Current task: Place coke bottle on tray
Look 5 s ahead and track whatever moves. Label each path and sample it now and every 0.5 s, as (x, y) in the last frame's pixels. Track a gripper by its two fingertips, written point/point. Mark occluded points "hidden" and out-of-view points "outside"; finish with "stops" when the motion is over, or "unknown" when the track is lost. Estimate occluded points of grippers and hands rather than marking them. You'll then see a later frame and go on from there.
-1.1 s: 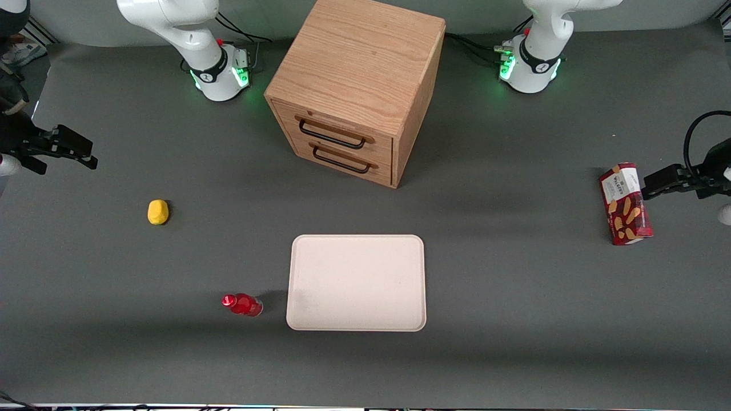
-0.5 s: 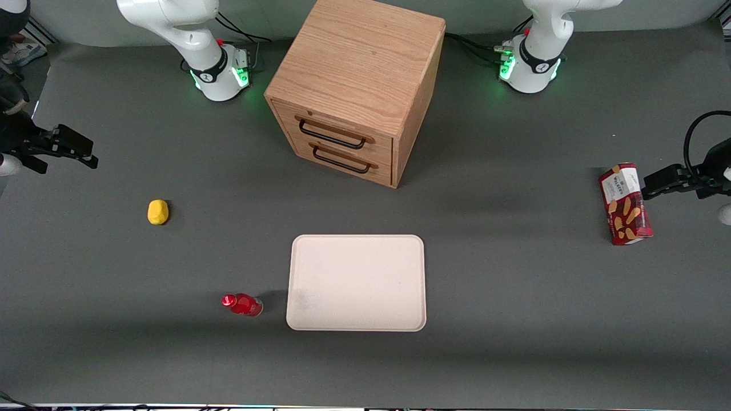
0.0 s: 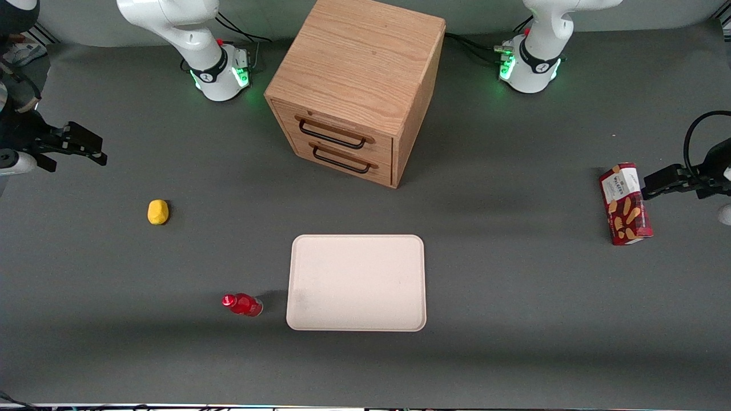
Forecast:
red coke bottle: (243, 305) (243, 305) (243, 305) (243, 305) (243, 305) (243, 305) (243, 305) (243, 305) (243, 305) (233, 297) (215, 284)
gripper: (58, 168)/(104, 162) (99, 199)/(146, 190) (146, 232)/(191, 224) (164, 272)/(206, 265) (168, 288)/(210, 282) (192, 299)/(231, 294) (207, 305)/(244, 300) (213, 307)/(246, 301) (225, 306)/(237, 304) (222, 304)/(234, 302) (197, 288)/(210, 286)

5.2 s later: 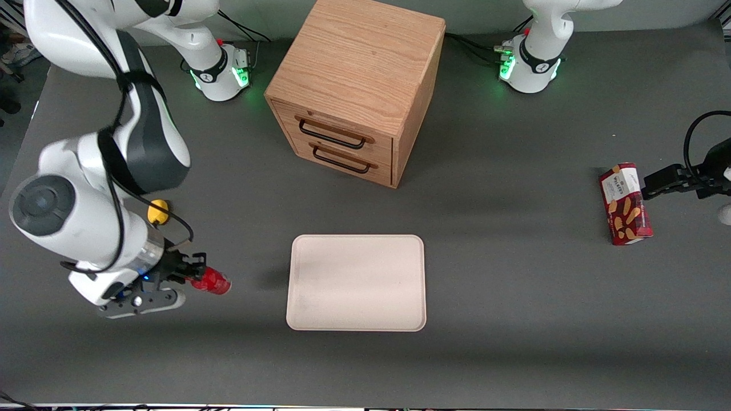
red coke bottle: (209, 280) (190, 247) (227, 230) (268, 237) (291, 268) (297, 283) stops
gripper: (185, 278)/(199, 276) (151, 236)/(167, 233) (198, 219)/(214, 217) (247, 227)/(262, 226) (274, 265)/(287, 265) (276, 283)/(288, 283) (280, 285)/(292, 284) (272, 287)/(300, 286) (223, 251)/(264, 252) (172, 197)/(219, 199) (84, 180)/(133, 179)

